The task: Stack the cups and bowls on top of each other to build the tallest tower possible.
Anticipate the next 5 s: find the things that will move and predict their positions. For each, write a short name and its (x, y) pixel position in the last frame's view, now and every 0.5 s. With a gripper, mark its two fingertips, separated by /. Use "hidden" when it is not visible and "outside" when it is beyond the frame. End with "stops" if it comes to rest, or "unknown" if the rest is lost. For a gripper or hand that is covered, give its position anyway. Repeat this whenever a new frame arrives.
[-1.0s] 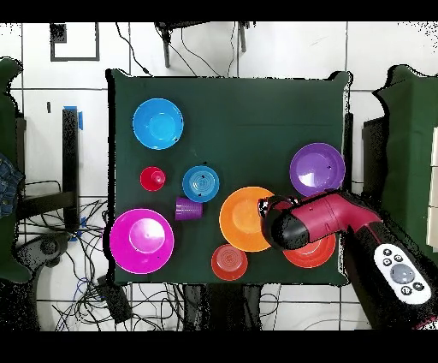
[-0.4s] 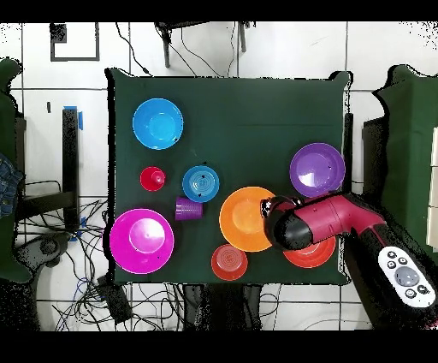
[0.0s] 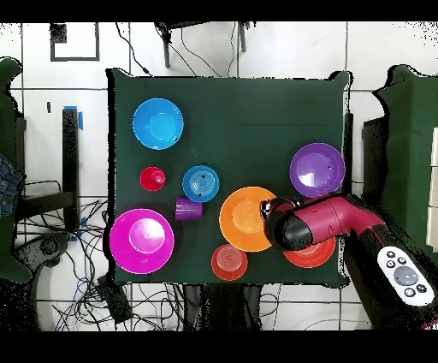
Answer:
large orange bowl: (251, 219) (251, 219) (246, 222) (244, 221) (242, 221) stops
gripper: (272, 201)/(285, 200) (270, 207)/(282, 207) (262, 216)/(274, 215) (261, 217)/(273, 216) (266, 210)/(278, 211) (271, 198)/(277, 199) (255, 199)/(255, 199) (241, 204)/(241, 204) (240, 203)/(240, 203) (230, 209)/(230, 209) (223, 219)/(223, 219)

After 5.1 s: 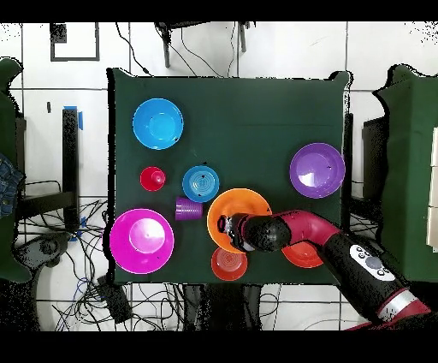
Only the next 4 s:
large orange bowl: (240, 221) (240, 220) (240, 218) (244, 209) (253, 194) (262, 187) stops
gripper: (223, 221)/(223, 221) (225, 221)/(225, 221) (227, 217)/(227, 217) (236, 198)/(236, 198) (269, 180)/(269, 180) (281, 170)/(281, 170) (285, 163)/(285, 163) (303, 169)/(303, 169) (289, 167)/(289, 167)

